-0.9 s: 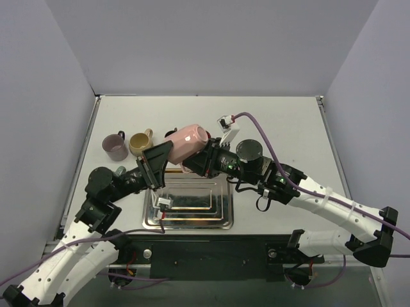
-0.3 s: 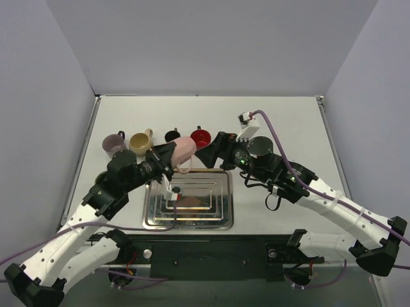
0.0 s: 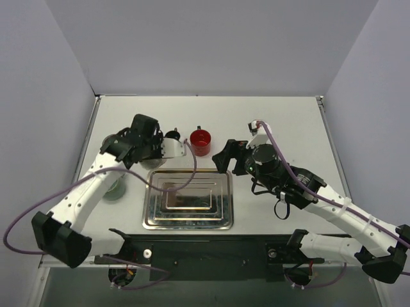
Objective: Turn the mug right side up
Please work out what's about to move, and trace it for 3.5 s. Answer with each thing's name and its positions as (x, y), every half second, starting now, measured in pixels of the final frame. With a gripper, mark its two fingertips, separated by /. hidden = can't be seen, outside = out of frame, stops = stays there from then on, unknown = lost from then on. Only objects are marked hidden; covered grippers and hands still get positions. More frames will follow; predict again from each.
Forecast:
pink mug: (152, 159) (136, 171) (136, 176) (140, 177) (144, 177) stops
robot's left gripper: (150, 147)/(150, 148) (127, 169)/(128, 169) (129, 173)/(129, 174) (139, 171)/(145, 178) (127, 136)/(142, 147) (115, 168)/(137, 171) (110, 166)/(133, 165) (110, 166)/(133, 164)
robot's right gripper: (213, 157)/(235, 155) (224, 179)/(245, 176) (229, 183)/(249, 181) (240, 178)/(262, 178) (258, 172)/(284, 174) (278, 176)/(304, 180) (280, 178)/(306, 184) (279, 179)/(305, 184)

